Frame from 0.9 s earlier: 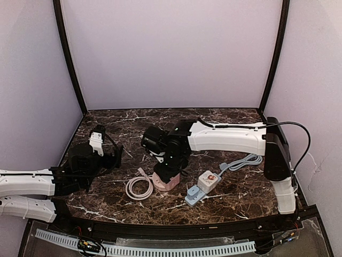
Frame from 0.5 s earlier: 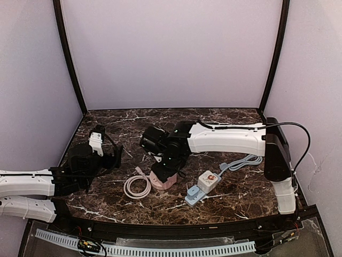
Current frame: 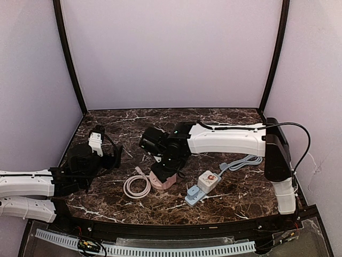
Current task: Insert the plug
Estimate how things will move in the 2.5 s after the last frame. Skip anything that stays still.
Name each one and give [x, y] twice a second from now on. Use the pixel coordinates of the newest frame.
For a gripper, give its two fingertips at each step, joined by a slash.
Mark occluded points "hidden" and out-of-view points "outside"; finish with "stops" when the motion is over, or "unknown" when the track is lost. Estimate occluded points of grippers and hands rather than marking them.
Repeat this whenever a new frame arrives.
robot's left gripper: [100, 142]/[122, 146] [100, 142]/[122, 147] [94, 140]/[116, 144] [85, 138]/[107, 141] [79, 139]/[102, 142] [76, 136]/[99, 138]
robot's right gripper: [160, 180]/[171, 172] [155, 181]/[173, 168] [165, 156]/[187, 143] [191, 139]/[214, 132] [217, 137]/[240, 134] [222, 135]/[243, 132]

